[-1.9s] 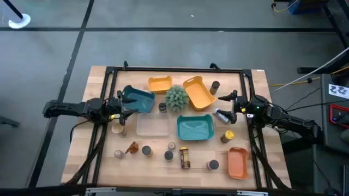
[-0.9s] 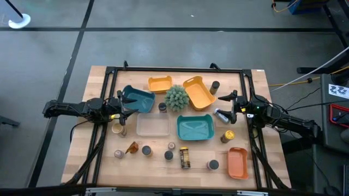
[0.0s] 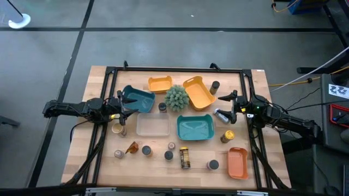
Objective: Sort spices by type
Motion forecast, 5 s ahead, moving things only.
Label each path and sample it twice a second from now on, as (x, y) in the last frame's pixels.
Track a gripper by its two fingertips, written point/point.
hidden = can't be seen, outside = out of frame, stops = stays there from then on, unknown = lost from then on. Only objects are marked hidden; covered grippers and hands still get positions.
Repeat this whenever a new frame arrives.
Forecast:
robot's left gripper: (138, 102)/(139, 110) (135, 97)/(137, 105) (143, 97)/(144, 105) (157, 99)/(160, 107) (159, 100)/(163, 107) (159, 102)/(162, 109) (159, 103)/(161, 110) (162, 105)/(165, 112) (163, 104)/(166, 111) (163, 104)/(166, 110) (160, 98)/(162, 104)

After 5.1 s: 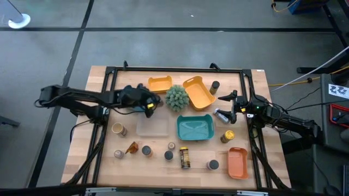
black-lidded dark spice jar: (159, 103) hidden hidden hidden hidden (148, 104) stops
robot's left gripper: (157, 95)/(160, 101) (143, 91)/(147, 97) (143, 94)/(148, 99) (145, 93)/(150, 98) (144, 94)/(151, 99) (144, 91)/(151, 96) (144, 87)/(150, 93) (145, 84)/(151, 90) stops
robot's right gripper: (217, 111)/(218, 99) (217, 111)/(218, 99) (217, 111)/(218, 99) (217, 111)/(218, 99) (217, 111)/(218, 99) (217, 111)/(218, 99) (219, 96)/(225, 87) (221, 90)/(229, 83) (217, 92)/(226, 86) (215, 92)/(224, 86) (213, 91)/(223, 85)

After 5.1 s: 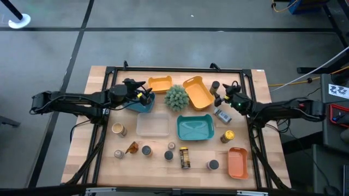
black-lidded green herb jar: (214, 88) (214, 88) (214, 88) (213, 86) (207, 80) (197, 78) (195, 85) (195, 91) (194, 96) (192, 99) (191, 101)
robot's left gripper: (146, 83)/(152, 88) (146, 83)/(152, 89) (146, 83)/(152, 89) (146, 83)/(152, 89) (146, 83)/(152, 89) (157, 86)/(161, 94) (175, 88)/(178, 97) (187, 88)/(190, 97) (188, 91)/(190, 99) (189, 96)/(191, 104) (190, 96)/(192, 105)
robot's right gripper: (213, 90)/(223, 85) (211, 88)/(222, 83) (211, 88)/(219, 83) (211, 86)/(216, 83) (206, 78)/(211, 75) (195, 79)/(198, 73) (195, 86)/(196, 80) (195, 93)/(195, 87) (195, 99)/(194, 92) (191, 102)/(191, 95) (190, 102)/(190, 95)

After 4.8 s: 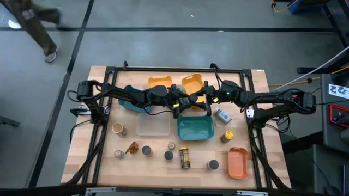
black-lidded green herb jar: (191, 101) (191, 100) (189, 99) (187, 98) (185, 96) (167, 96) (148, 96) (144, 98) stops
robot's left gripper: (190, 97)/(191, 106) (190, 96)/(192, 105) (191, 99)/(191, 103) (190, 99)/(191, 103) (184, 95)/(185, 99) (162, 87)/(164, 91) (145, 95)/(147, 98) (144, 99)/(146, 102) stops
robot's right gripper: (190, 103)/(190, 96) (190, 101)/(190, 94) (190, 101)/(190, 94) (190, 102)/(190, 93) (194, 103)/(194, 91) (201, 100)/(203, 89) (201, 101)/(203, 89) (200, 101)/(202, 89) (193, 102)/(195, 91) stops

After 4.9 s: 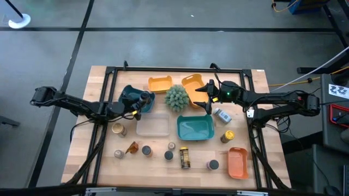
robot's left gripper: (144, 99)/(146, 102) (145, 99)/(147, 102) (144, 99)/(148, 103) (145, 100)/(149, 105) (146, 103)/(150, 108) (146, 102)/(150, 107) (145, 101)/(148, 107) (145, 96)/(148, 102) (150, 94)/(153, 100) (150, 99)/(152, 105) (147, 96)/(151, 104)

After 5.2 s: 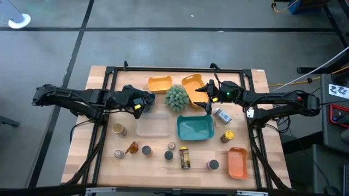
robot's left gripper: (144, 96)/(149, 103) (126, 107)/(132, 113) (116, 119)/(124, 122) (112, 124)/(121, 127) (113, 125)/(121, 128) (113, 124)/(121, 128) (113, 124)/(121, 128) (114, 124)/(122, 129) (114, 124)/(122, 129) (111, 123)/(122, 129) (113, 124)/(124, 132)

